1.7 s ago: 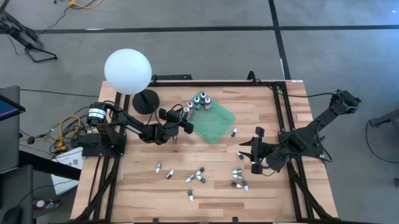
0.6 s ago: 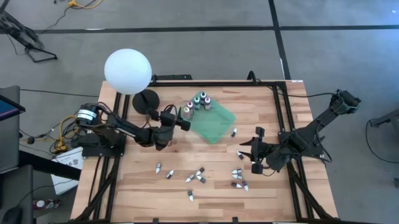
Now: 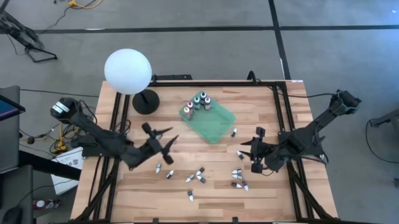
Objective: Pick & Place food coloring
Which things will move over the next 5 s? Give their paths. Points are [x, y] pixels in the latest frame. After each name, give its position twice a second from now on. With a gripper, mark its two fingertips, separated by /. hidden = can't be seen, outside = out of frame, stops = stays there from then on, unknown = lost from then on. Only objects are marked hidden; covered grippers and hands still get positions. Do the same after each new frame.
robot's left gripper: [173, 127]/[178, 134] [171, 147]/[173, 155] [179, 145]/[180, 153] [181, 144]/[182, 152] [181, 144]/[182, 152] [181, 144]/[182, 152] [181, 144]/[182, 152] [181, 144]/[182, 152] [181, 144]/[182, 152] [182, 144]/[183, 152] [183, 148]/[184, 156]
robot's right gripper: [240, 150]/[240, 145] [240, 148]/[241, 143] [246, 149]/[249, 145] [253, 157]/[256, 154] [252, 159]/[255, 156] [254, 160]/[257, 156] [255, 160]/[258, 157] [251, 158]/[252, 156] [227, 137]/[228, 134] [222, 119]/[223, 116] [223, 114]/[225, 112]

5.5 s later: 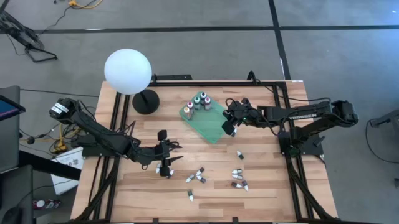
robot's left gripper: [183, 148]/[184, 156] [183, 148]/[184, 156] [184, 150]/[184, 158] [179, 161]/[178, 169] [170, 166]/[171, 173] [173, 170]/[174, 176] stops
robot's right gripper: [223, 114]/[225, 111] [223, 114]/[224, 112] [218, 118]/[221, 114] [219, 130]/[221, 123] [228, 148]/[228, 141] [229, 152]/[229, 146] stops

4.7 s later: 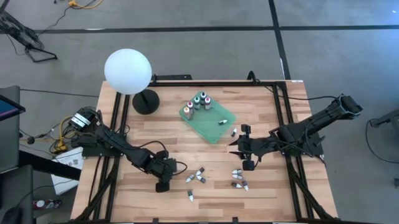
robot's left gripper: [172, 171]/[172, 178] [171, 171]/[171, 178] [171, 171]/[171, 178] [172, 170]/[173, 177] [169, 172]/[170, 179] [166, 174]/[166, 181] [166, 174]/[166, 178] [167, 174]/[167, 178] [172, 173]/[172, 177] [173, 170]/[173, 174] [185, 158]/[185, 162]

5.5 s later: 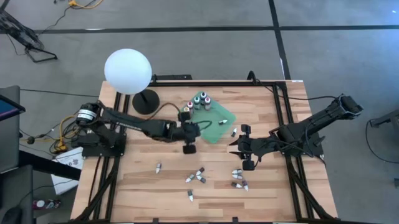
robot's left gripper: [198, 129]/[199, 133] [204, 121]/[205, 125] [205, 119]/[206, 123] [206, 120]/[207, 128] [200, 142]/[199, 150] [198, 151]/[198, 159] stops
robot's right gripper: [229, 152]/[229, 146] [229, 152]/[229, 146] [229, 152]/[229, 146] [235, 151]/[235, 146] [241, 159]/[242, 153] stops

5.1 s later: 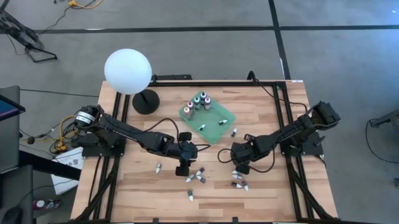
robot's right gripper: [240, 157]/[240, 154] [238, 158]/[239, 154] [238, 157]/[238, 155] [236, 160]/[236, 157] [237, 160]/[238, 156] [237, 159]/[237, 156] [236, 159]/[237, 156] [234, 158]/[234, 155] [219, 133]/[220, 130] [220, 120]/[223, 116] [226, 131]/[229, 123]

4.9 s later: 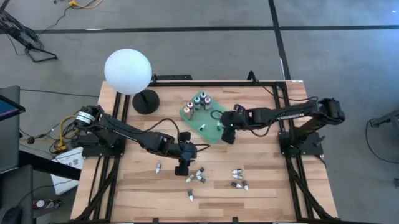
robot's right gripper: [223, 127]/[226, 120] [231, 139]/[234, 131] [230, 138]/[233, 130] [230, 133]/[234, 126] [233, 134]/[237, 127] [240, 135]/[244, 128] [249, 133]/[254, 127] [253, 137]/[258, 131] [252, 138]/[255, 133] stops

